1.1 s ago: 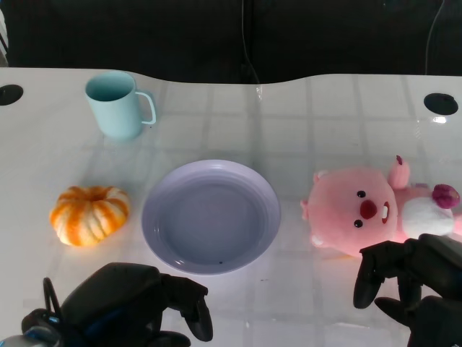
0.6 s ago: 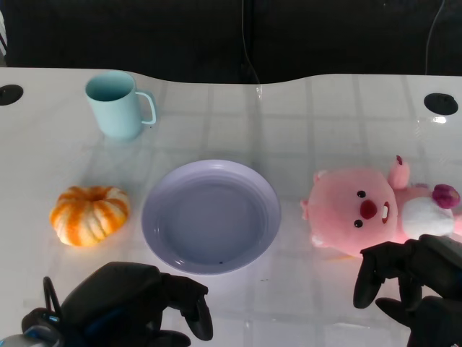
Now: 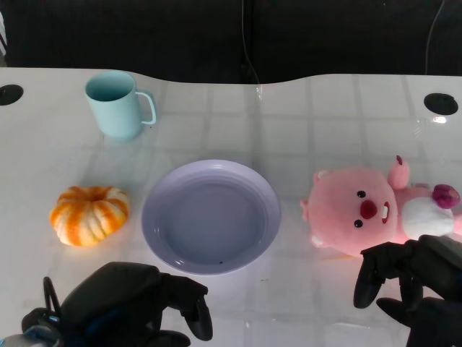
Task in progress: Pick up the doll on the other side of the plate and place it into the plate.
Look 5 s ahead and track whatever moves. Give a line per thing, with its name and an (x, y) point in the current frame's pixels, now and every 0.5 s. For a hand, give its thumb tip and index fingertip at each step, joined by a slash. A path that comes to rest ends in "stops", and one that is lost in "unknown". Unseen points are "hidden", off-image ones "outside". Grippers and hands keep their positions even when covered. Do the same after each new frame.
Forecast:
pink plush doll: (383, 214) (383, 214) (383, 214) (383, 214) (384, 207) (383, 192) (379, 189) (375, 188) (354, 173) (303, 149) (227, 165)
left robot hand: (188, 340)/(206, 338) (187, 341)/(206, 338) (186, 342)/(205, 338) (188, 342)/(206, 339) (191, 341)/(209, 338) (192, 344)/(210, 341) (192, 345)/(210, 342) (190, 345)/(208, 343) (191, 344)/(209, 343) (194, 346)/(212, 346) (199, 346)/(217, 346)
right robot hand: (378, 301)/(360, 306) (378, 277)/(350, 250) (389, 262)/(372, 195) (408, 254)/(404, 178) (409, 235)/(403, 184) (404, 213)/(396, 170) (400, 211)/(392, 167) (393, 207)/(388, 167) (367, 194)/(371, 153) (318, 181)/(322, 124) (250, 181)/(245, 133)

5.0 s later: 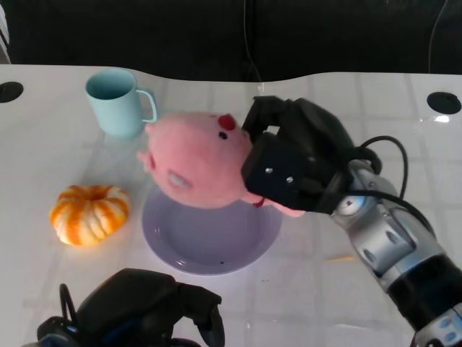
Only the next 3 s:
pink plush doll: (227, 165) (223, 179) (220, 192) (225, 195) (220, 195) stops
right robot hand: (250, 181)/(245, 133) (250, 184)/(240, 135) (249, 187)/(234, 138) (285, 201)/(263, 153) (349, 249)/(322, 222) (382, 276)/(365, 277) (389, 283)/(377, 291)

